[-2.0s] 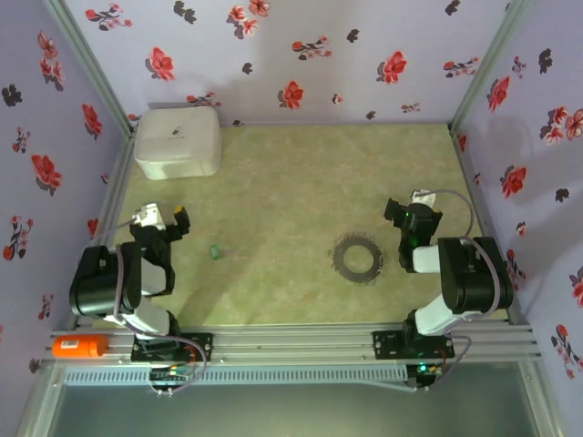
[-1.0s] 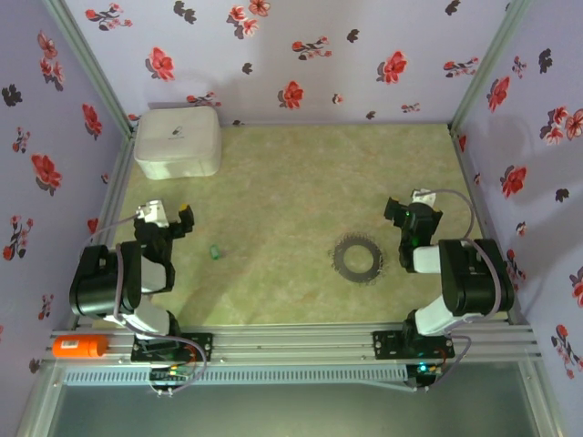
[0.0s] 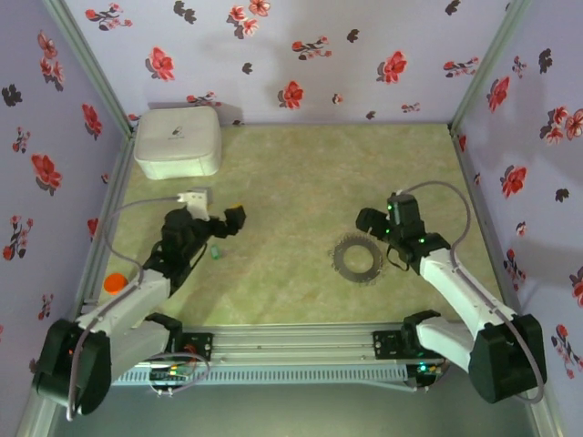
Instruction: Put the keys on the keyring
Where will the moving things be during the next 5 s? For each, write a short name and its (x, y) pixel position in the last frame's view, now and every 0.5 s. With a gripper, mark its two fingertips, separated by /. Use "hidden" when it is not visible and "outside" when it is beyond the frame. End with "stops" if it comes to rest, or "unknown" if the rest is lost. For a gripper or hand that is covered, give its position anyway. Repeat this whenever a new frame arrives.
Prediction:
robot's left gripper: (212, 202)/(240, 205) (198, 215)/(224, 210) (237, 231)/(264, 229) (265, 240)/(292, 237) (272, 241)/(298, 236) (271, 244)/(298, 239) (265, 244)/(293, 239) (259, 245)/(287, 240) stops
robot's right gripper: (364, 217)/(389, 227) (341, 252)/(363, 259) (343, 263)/(349, 265) (338, 265)/(344, 267) (337, 264)/(342, 266) (332, 260)/(339, 263) (327, 254)/(338, 257) (324, 255)/(338, 257) (327, 257)/(334, 258) (330, 260)/(333, 260) (332, 258)/(333, 258)

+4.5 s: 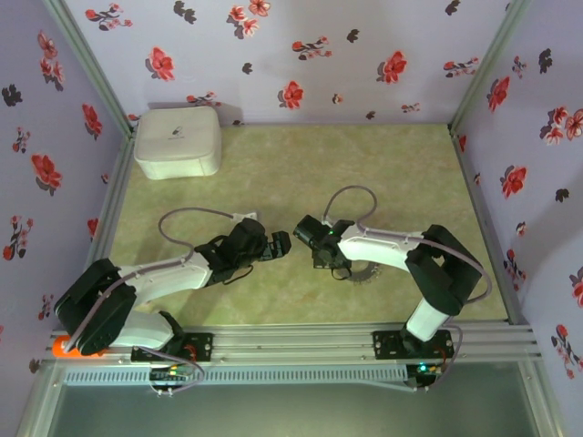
metal ring disc with keyrings: (357, 259) (351, 258) (345, 256) (342, 256) (342, 256) (342, 256) (342, 256) (342, 256) (342, 256) (342, 256) (336, 249)
robot's left gripper: (257, 246)/(286, 240) (257, 245)/(285, 239) (255, 243)/(283, 237) (253, 241)/(282, 235) (253, 240)/(281, 234) (252, 240)/(281, 234) (252, 240)/(281, 234) (252, 241)/(280, 234) (252, 241)/(280, 234) (252, 241)/(280, 235) (247, 230)/(276, 229)
robot's right gripper: (330, 260)/(333, 260) (332, 258)/(333, 258) (324, 254)/(324, 254) (319, 263)/(320, 262) (316, 264)/(323, 263) (322, 256)/(332, 257) (324, 265)/(332, 266) (319, 261)/(328, 262) (319, 263)/(323, 264) (320, 264)/(321, 264) (324, 245)/(325, 245)

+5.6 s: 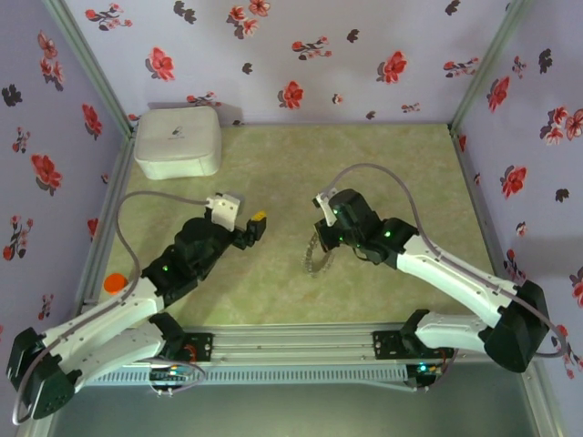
metal ring disc with keyrings: (320, 252) (309, 260) (298, 268) (289, 275) (292, 273) (295, 272) (297, 272) (296, 274) stops
robot's left gripper: (236, 199)/(262, 212) (267, 221)/(279, 243) (277, 234)/(283, 250) (282, 244)/(285, 255) (288, 256)/(290, 264) (291, 259)/(293, 267) (292, 264)/(292, 265) (292, 270)/(292, 271) stops
robot's right gripper: (319, 225)/(320, 224) (304, 223)/(304, 223) (294, 240)/(294, 239) (290, 255)/(290, 254) (294, 263)/(294, 262) (289, 262)/(289, 261) (289, 264)/(289, 263) (292, 272)/(292, 257) (297, 273)/(297, 266) (295, 273)/(294, 266) (298, 261)/(309, 252)

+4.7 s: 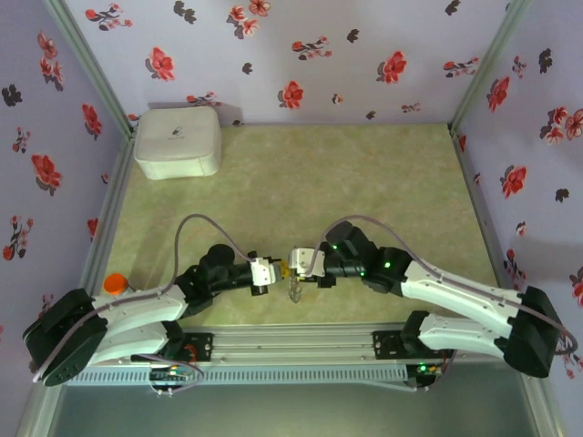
robot's right gripper: (297, 272)/(297, 261) (297, 267)/(309, 265) (296, 251)/(305, 254) (288, 253)/(294, 256) (293, 262)/(300, 264) (292, 266)/(299, 268) (295, 269)/(301, 271) (292, 262)/(298, 265) (290, 260)/(294, 262) stops

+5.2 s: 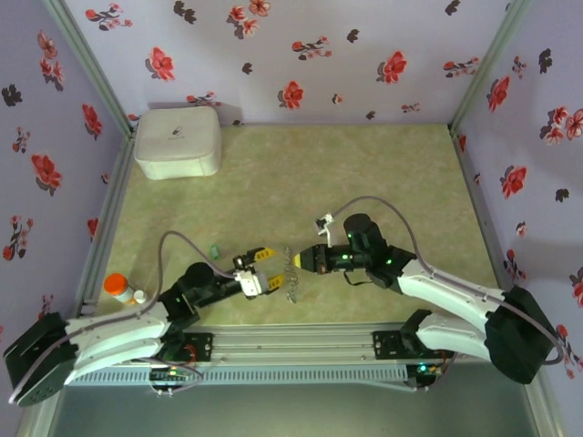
metal ring disc with keyrings: (291, 275) (289, 261) (296, 269) (287, 279) (294, 273) (293, 274) (291, 275) (291, 275) (292, 275) (293, 275) (297, 274)
robot's left gripper: (277, 254)/(284, 274) (259, 242)/(267, 252) (281, 255)/(285, 264) (287, 258)/(290, 267) (292, 263)/(294, 271) (293, 269)/(293, 269) (287, 265)/(287, 265) (288, 261)/(288, 262) (291, 263)/(291, 263) (291, 264)/(292, 264) (282, 260)/(286, 271)
robot's right gripper: (295, 261)/(295, 261) (294, 249)/(294, 249) (297, 257)/(297, 256) (299, 267)/(299, 267) (296, 269)/(296, 268) (296, 272)/(297, 264) (317, 265)/(322, 252) (307, 261)/(310, 253) (295, 264)/(297, 256) (294, 263)/(294, 262) (300, 260)/(300, 259)

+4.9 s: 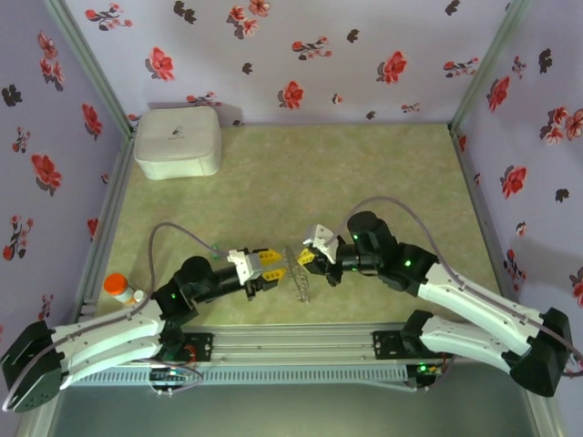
metal ring disc with keyrings: (297, 274) (297, 276) (295, 278) (293, 265) (294, 241) (297, 233) (307, 239) (305, 241) (307, 242) (311, 244) (322, 237)
robot's left gripper: (282, 258)/(286, 270) (287, 261)/(291, 272) (291, 269)/(291, 270) (291, 256)/(291, 256) (301, 232)/(301, 233) (308, 221)/(308, 221) (312, 227)/(312, 228) (313, 229)/(313, 229) (313, 230)/(313, 230) (311, 231)/(312, 232) (270, 225)/(292, 246)
robot's right gripper: (299, 261)/(299, 261) (298, 266)/(298, 265) (295, 270)/(295, 269) (311, 248)/(323, 229) (317, 220)/(331, 222) (323, 215)/(332, 223) (317, 217)/(324, 224) (315, 219)/(321, 226) (314, 222)/(319, 227) (314, 226)/(315, 226) (325, 223)/(326, 223)

